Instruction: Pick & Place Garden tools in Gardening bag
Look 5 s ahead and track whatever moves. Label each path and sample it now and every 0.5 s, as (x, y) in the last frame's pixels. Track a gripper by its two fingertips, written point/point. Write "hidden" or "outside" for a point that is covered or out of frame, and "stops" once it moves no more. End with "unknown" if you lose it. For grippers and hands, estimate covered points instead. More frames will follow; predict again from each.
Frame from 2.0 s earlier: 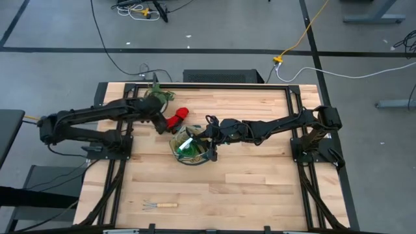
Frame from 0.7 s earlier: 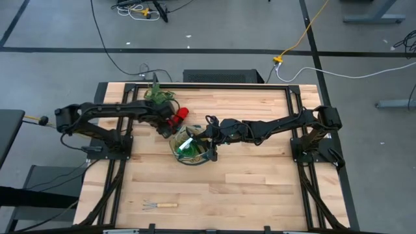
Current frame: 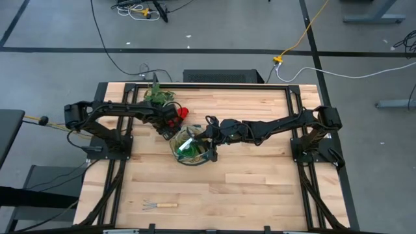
red and black gardening gloves: (176, 120) (175, 120) (171, 118) (166, 117) (163, 116) (166, 118) (170, 126) (174, 134) (184, 139) (191, 143) (197, 147)
robot's left gripper: (164, 126)/(165, 128) (162, 125)/(162, 125) (161, 123)/(161, 123) (158, 120)/(158, 120) (157, 119)/(157, 119) (163, 122)/(163, 122) (168, 129)/(168, 129) (169, 135)/(169, 135) (181, 143)/(181, 143) (193, 151)/(193, 151) (200, 153)/(200, 153)
robot's right gripper: (194, 143)/(195, 138) (194, 143)/(195, 138) (194, 143)/(195, 138) (194, 143)/(195, 138) (194, 143)/(195, 138) (194, 143)/(195, 138) (194, 143)/(195, 137) (194, 141)/(195, 135) (204, 130)/(206, 125) (210, 128)/(212, 123) (211, 127)/(213, 122)

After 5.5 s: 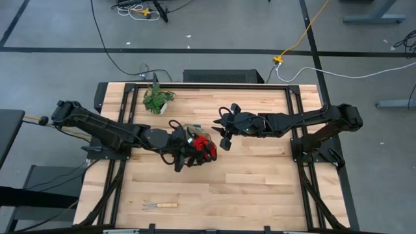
red and black gardening gloves: (203, 151) (202, 147) (200, 147) (194, 146) stops
robot's left gripper: (200, 152)/(200, 152) (200, 147)/(200, 148) (199, 144)/(201, 148) (198, 136)/(198, 142) (188, 150)/(188, 157) (171, 179)/(168, 186) (163, 189)/(160, 196) (162, 199)/(160, 206) (163, 204)/(161, 211) (164, 202)/(163, 209) (165, 201)/(164, 208)

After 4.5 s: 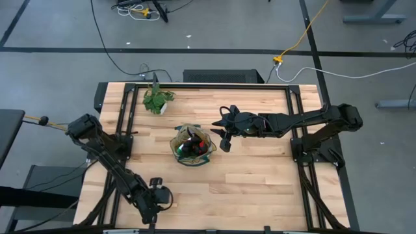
wooden-handled hand rake: hidden hidden hidden hidden hidden hidden (153, 174) (156, 159) (162, 145) (167, 137) (172, 139)
robot's left gripper: (164, 202)/(163, 209) (165, 201)/(164, 208) (165, 200)/(165, 207) (165, 201)/(164, 204) (169, 194)/(169, 197) (167, 181)/(167, 185) (164, 169)/(164, 172) (167, 149)/(167, 152) (168, 132)/(168, 135) (171, 133)/(172, 136) (176, 138)/(177, 140)

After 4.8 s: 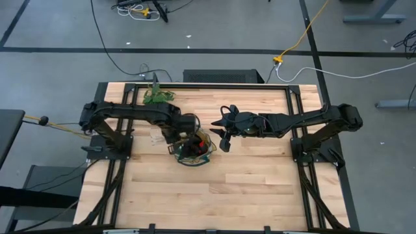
wooden-handled hand rake: (169, 136) (176, 143) (181, 143) (184, 143) (186, 144) (186, 144) hidden hidden hidden hidden hidden
robot's left gripper: (174, 136)/(174, 139) (179, 144)/(181, 146) (184, 140)/(186, 143) (187, 142)/(190, 145) (188, 141)/(191, 143) (188, 143)/(191, 145) (186, 139)/(190, 144) (181, 119)/(183, 126) (172, 108)/(174, 116) (161, 113)/(163, 121) (156, 120)/(157, 128)

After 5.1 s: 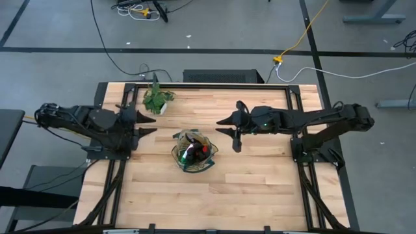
robot's left gripper: (156, 121)/(157, 129) (153, 125)/(154, 132) (151, 119)/(152, 126) (147, 112)/(151, 119) (156, 119)/(159, 126) (160, 125)/(162, 132) (162, 127)/(164, 135) (165, 136)/(166, 143) (166, 137)/(166, 144) (166, 137)/(166, 144) (166, 132)/(167, 139)
robot's right gripper: (215, 129)/(216, 123) (221, 128)/(222, 122) (240, 127)/(241, 122) (251, 127)/(252, 121) (253, 130)/(253, 124) (252, 130)/(253, 124) (254, 132)/(255, 127) (255, 133)/(256, 128) stops

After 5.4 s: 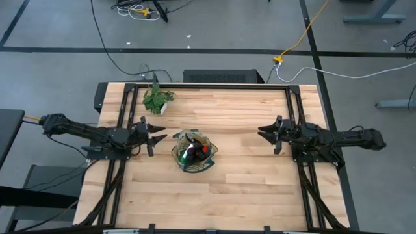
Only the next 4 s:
robot's left gripper: (165, 129)/(167, 135) (165, 129)/(167, 135) (165, 126)/(167, 131) (165, 126)/(167, 131) (162, 122)/(164, 128) stops

